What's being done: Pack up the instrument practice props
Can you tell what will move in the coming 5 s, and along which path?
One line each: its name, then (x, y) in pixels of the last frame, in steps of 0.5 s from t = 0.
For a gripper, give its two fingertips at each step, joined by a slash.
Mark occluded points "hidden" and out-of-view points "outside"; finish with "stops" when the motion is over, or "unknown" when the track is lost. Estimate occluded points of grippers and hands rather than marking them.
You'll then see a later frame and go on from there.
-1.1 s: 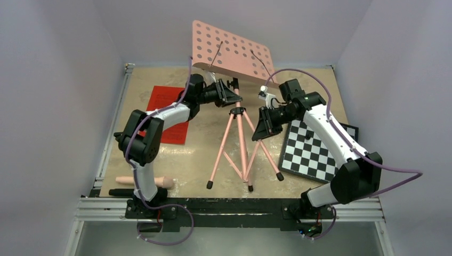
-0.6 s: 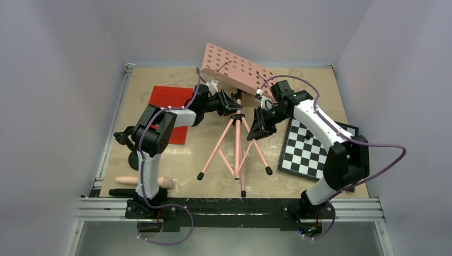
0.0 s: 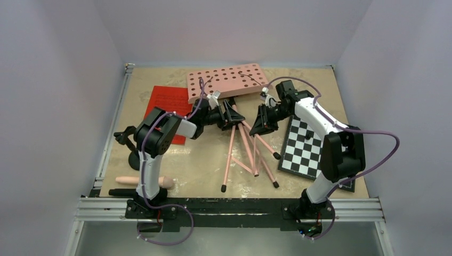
robot's left gripper: (238, 125)/(245, 119) (226, 124)/(234, 120) (211, 130)/(221, 130) (215, 146)/(219, 146) (224, 148)/(225, 148) (229, 148)/(230, 148) (231, 149)/(233, 149) (225, 138)/(228, 138) (224, 142)/(228, 143) (236, 148)/(239, 148) (238, 151)/(241, 150)
robot's right gripper: (250, 135)/(252, 135) (248, 134)/(249, 134) (239, 131)/(246, 134) (240, 127)/(248, 128) (242, 132)/(242, 132) (236, 138)/(236, 138) (227, 143)/(227, 143) (234, 123)/(244, 124) (254, 139)/(268, 136) (264, 143)/(265, 142) (256, 149)/(256, 149)

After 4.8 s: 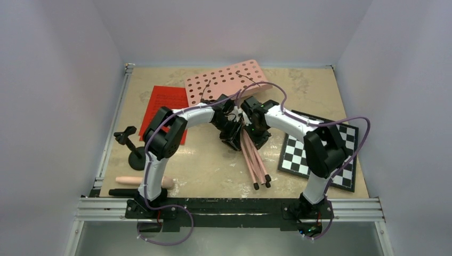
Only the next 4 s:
robot's left gripper: (238, 149)/(241, 150) (236, 148)/(239, 146) (232, 139)/(235, 138) (215, 127)/(219, 129) (199, 110)/(203, 112) (195, 103)/(199, 103) (189, 101)/(194, 101) (188, 98)/(197, 98) (175, 79)/(190, 83)
robot's right gripper: (258, 148)/(258, 148) (251, 143)/(251, 143) (250, 131)/(263, 127) (239, 132)/(254, 127) (241, 147)/(255, 138) (244, 146)/(252, 143) (237, 150)/(246, 149) (239, 130)/(258, 125) (260, 112)/(280, 105)

